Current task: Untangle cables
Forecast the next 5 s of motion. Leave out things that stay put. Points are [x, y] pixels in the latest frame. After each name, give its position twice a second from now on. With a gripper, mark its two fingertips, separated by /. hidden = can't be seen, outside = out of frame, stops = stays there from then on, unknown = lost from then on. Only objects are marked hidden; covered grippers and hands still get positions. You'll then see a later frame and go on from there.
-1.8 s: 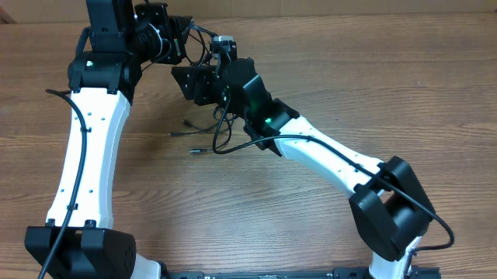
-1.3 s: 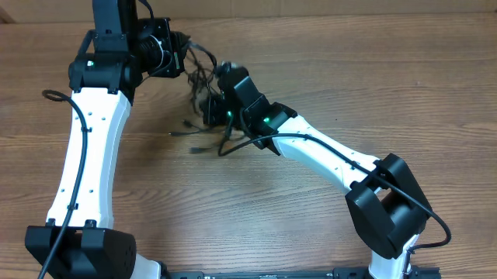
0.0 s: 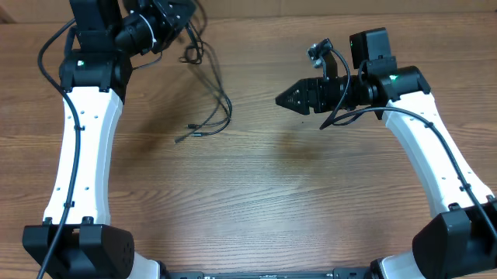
thin black cable with white tag: [203, 81] [212, 88] [220, 95] [221, 96] [221, 95] [221, 107] [219, 105] [219, 101] [232, 84] [224, 64] [203, 54]
long black cable with silver plug: [208, 87] [214, 95] [220, 103] [225, 103] [230, 100] [233, 113] [230, 111] [230, 109] [232, 102] [220, 98] [213, 93]
short black USB cable: [206, 97] [217, 102] [228, 107] [232, 106] [236, 102] [241, 119] [238, 117] [238, 115] [238, 108] [232, 111] [223, 105]
robot's left gripper: [194, 5]/[194, 5] [224, 14]/[224, 14] [226, 15]/[226, 15] [139, 0]/[139, 0] [226, 45]/[234, 41] [219, 74]/[245, 77] [231, 125]/[251, 119] [250, 122]/[250, 122] [270, 28]/[270, 28] outside outside
robot's right gripper: [276, 101]/[291, 97] [230, 85]/[243, 52] [218, 90]/[218, 89] [268, 87]/[268, 87] [300, 72]/[328, 74] [328, 72]/[363, 81] [328, 76]/[364, 84] [328, 76]/[364, 84] [327, 76]/[365, 84] [313, 80]/[347, 85] [237, 102]/[257, 88]

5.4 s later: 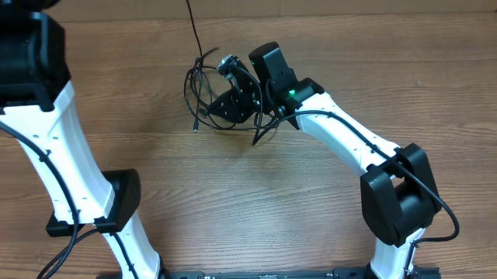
thin black cable with white tag: [202, 54] [175, 50] [113, 74] [78, 97] [79, 140] [79, 156] [79, 151] [78, 144] [75, 137] [70, 131] [65, 125]
long black cable with silver plug: [213, 94] [242, 102] [278, 116] [273, 121] [272, 121] [271, 122] [269, 122] [266, 122] stops
short black USB cable: [222, 106] [239, 111] [276, 133] stops
robot's left gripper: outside outside outside outside outside outside outside [85, 98]/[115, 71] [140, 126]/[174, 110] [136, 150]/[158, 142] [114, 136]/[114, 136]
robot's right gripper: [212, 107]/[218, 103] [296, 116]/[296, 116] [347, 109]/[347, 109] [340, 109]/[341, 109] [338, 110]/[340, 111] stops

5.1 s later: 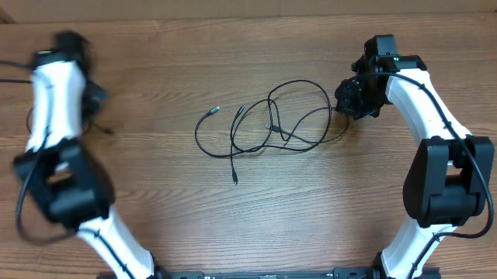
long black cable with silver plug: [264, 122] [264, 122] [264, 122] [264, 122] [264, 122] [257, 93] [223, 69] [174, 61] [124, 53] [84, 79] [50, 126]
short black USB cable: [278, 136] [278, 136] [278, 136] [278, 136] [278, 136] [265, 126] [247, 118] [232, 115] [217, 111] [211, 110] [211, 110]
robot's left gripper: [91, 122]/[91, 122] [12, 123]/[33, 90] [123, 79]/[155, 63] [250, 101]/[273, 99] [263, 116]/[276, 115] [264, 98]/[264, 98] outside outside outside outside outside
robot's right gripper: [336, 110]/[338, 111] [328, 107]/[330, 108] [316, 86]/[348, 95] [328, 86]/[360, 97] [328, 90]/[361, 100] [328, 91]/[360, 101] [313, 86]/[341, 98] [263, 70]/[290, 74] [217, 108]/[240, 98] [228, 112]/[255, 104] [232, 113]/[259, 105]

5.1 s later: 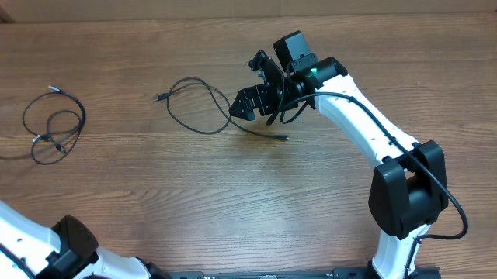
long black cable with silver plug: [43, 136] [43, 126] [42, 125] [40, 132] stops
short black USB cable: [211, 110] [211, 110] [211, 110] [211, 110] [211, 110] [211, 110] [211, 110] [212, 111] [208, 96] [128, 77] [86, 93]
robot's left gripper: outside outside outside/[9, 71] [86, 36]/[128, 19] [180, 61]/[208, 75] [185, 63]/[206, 78] [187, 62]/[205, 81] [191, 77]/[203, 90] [189, 82]/[189, 82] outside outside
robot's right gripper: [232, 113]/[259, 105] [235, 117]/[262, 110] [242, 114]/[270, 108] [315, 74]/[344, 85] [320, 78]/[349, 90] [321, 82]/[351, 94] [323, 89]/[354, 100] [325, 92]/[356, 103] stops

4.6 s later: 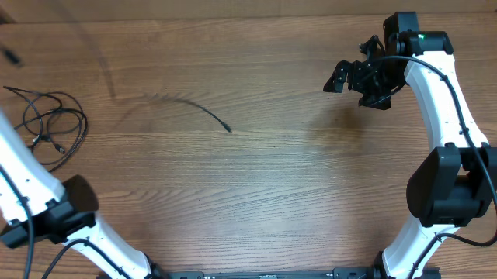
short black USB cable: [109, 74] [81, 97] [61, 119] [74, 132] stops
robot's left gripper: outside outside outside [1, 73]/[45, 52] [96, 24]/[149, 19] [115, 24]/[167, 22] stops
robot's right gripper: [325, 92]/[356, 103] [325, 94]/[356, 105] [325, 94]/[356, 105] [321, 95]/[352, 106] [328, 78]/[363, 88] [341, 78]/[379, 85] [351, 89]/[392, 94] [353, 87]/[395, 92] [388, 28]/[441, 30] [413, 56]/[470, 60] [392, 129]/[441, 132]

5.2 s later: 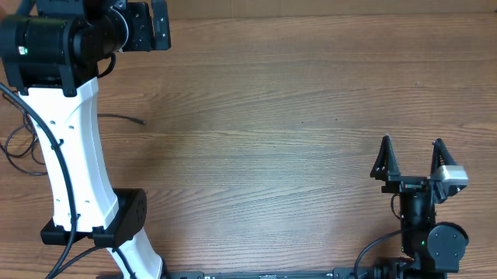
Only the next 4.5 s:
robot's left gripper: [116, 25]/[168, 23] [115, 25]/[168, 23] [115, 25]/[168, 23] [115, 25]/[167, 23] [106, 63]/[160, 64] [107, 125]/[159, 128] [117, 145]/[166, 147] [128, 162]/[172, 163] [133, 163]/[176, 165] [133, 163]/[176, 165]
robot's right gripper: [387, 137]/[433, 141] [370, 152]/[408, 157] stops

